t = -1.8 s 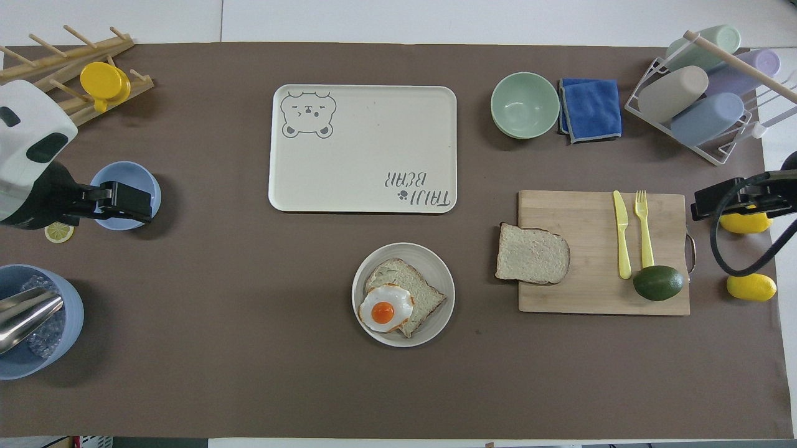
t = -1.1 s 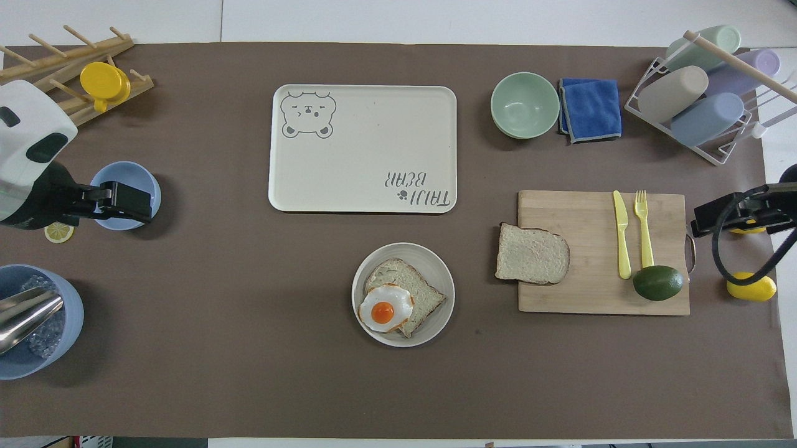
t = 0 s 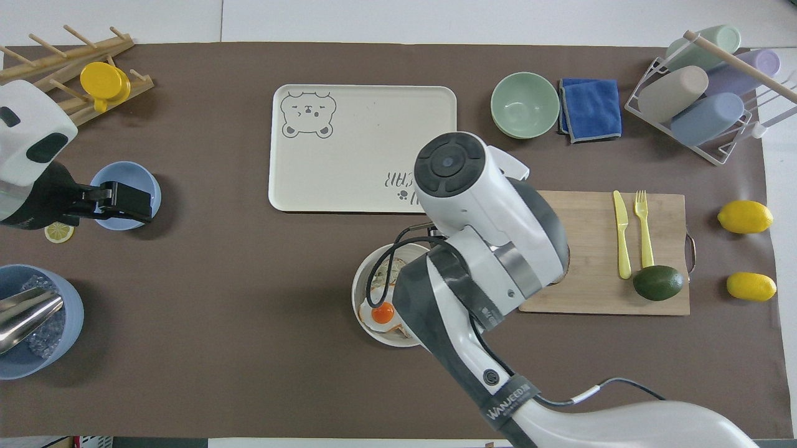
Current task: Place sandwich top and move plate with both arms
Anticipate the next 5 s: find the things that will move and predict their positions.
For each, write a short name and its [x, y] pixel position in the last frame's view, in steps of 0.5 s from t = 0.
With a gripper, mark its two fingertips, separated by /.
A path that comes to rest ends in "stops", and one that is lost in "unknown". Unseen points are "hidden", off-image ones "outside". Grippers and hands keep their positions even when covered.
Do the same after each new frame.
plain bread slice: [532, 254] [532, 254] [532, 254] [533, 254] [535, 255] [508, 250] [423, 284] [407, 288] stops
robot's left gripper: [143, 213]/[74, 217] [143, 213]/[74, 217] [143, 213]/[74, 217] [143, 213]/[74, 217] [143, 213]/[74, 217] [143, 213]/[74, 217] [143, 213]/[74, 217] [143, 213]/[74, 217] [143, 213]/[74, 217] [138, 212]/[70, 217] [184, 243]/[121, 245]
robot's right gripper: [508, 234]/[456, 243] [511, 243]/[466, 249] [528, 245]/[487, 253] [531, 252]/[493, 259] [524, 260]/[502, 265] [501, 258]/[496, 260] [416, 296]/[412, 298] [391, 303]/[387, 304] [383, 308]/[369, 312] [424, 272]/[371, 279] [589, 227]/[525, 218]

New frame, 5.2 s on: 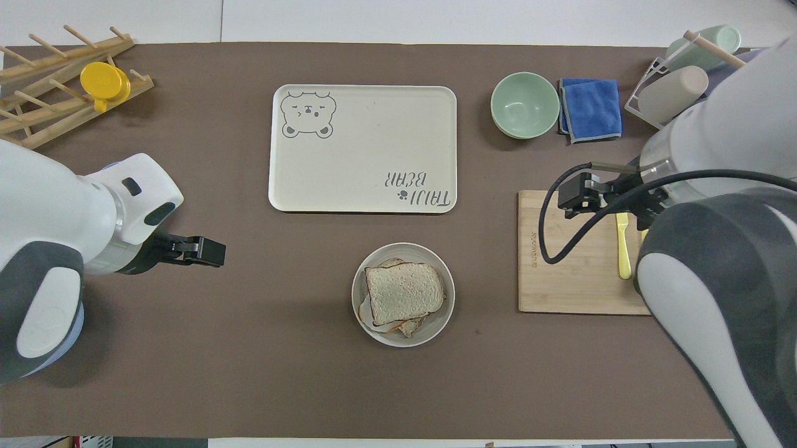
plain bread slice: [403, 292] [403, 292] [403, 292] [403, 292] [403, 292] [403, 292] [403, 287] [402, 279] [392, 256] [362, 200] [366, 155]
round white plate: [402, 295] [402, 295] [402, 295] [402, 295] [402, 295] [402, 295] [402, 292] [400, 285] [390, 263] [363, 210] [368, 166]
egg-topped bread slice: [403, 296] [403, 296] [403, 296] [403, 296] [403, 296] [403, 296] [402, 293] [400, 287] [390, 264] [364, 212] [368, 168]
fried egg: [386, 307] [386, 307] [386, 307] [386, 307] [386, 307] [386, 307] [386, 305] [385, 301] [375, 280] [348, 230] [355, 185]
robot's left gripper: [215, 257]/[155, 255] [306, 277]/[256, 272] [349, 273]/[305, 271] [353, 271]/[317, 270] [360, 277]/[327, 275] [361, 278]/[334, 277] [361, 279]/[343, 278] [356, 278]/[353, 278] [342, 263]/[340, 263] [307, 208]/[305, 208] [315, 166]/[313, 167]
robot's right gripper: [636, 221]/[570, 210] [713, 221]/[647, 217] [757, 214]/[689, 210] [779, 215]/[710, 212] [773, 212]/[706, 209] [787, 208]/[717, 204] outside/[727, 204] stops

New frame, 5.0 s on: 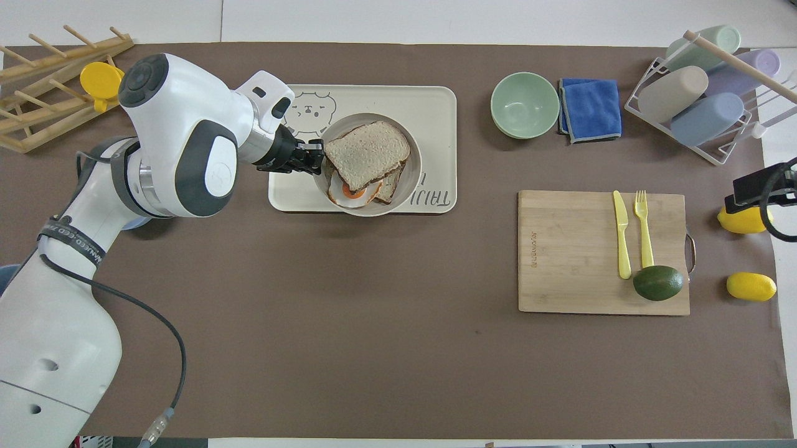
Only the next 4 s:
robot's left gripper: [316, 165]/[314, 166] [320, 152]/[318, 153] [322, 151]/[314, 153] [303, 136]/[264, 148] [251, 155]/[200, 165] [179, 171]/[114, 179] [109, 222]/[36, 234] [112, 246]/[40, 256] [116, 223]/[42, 229]

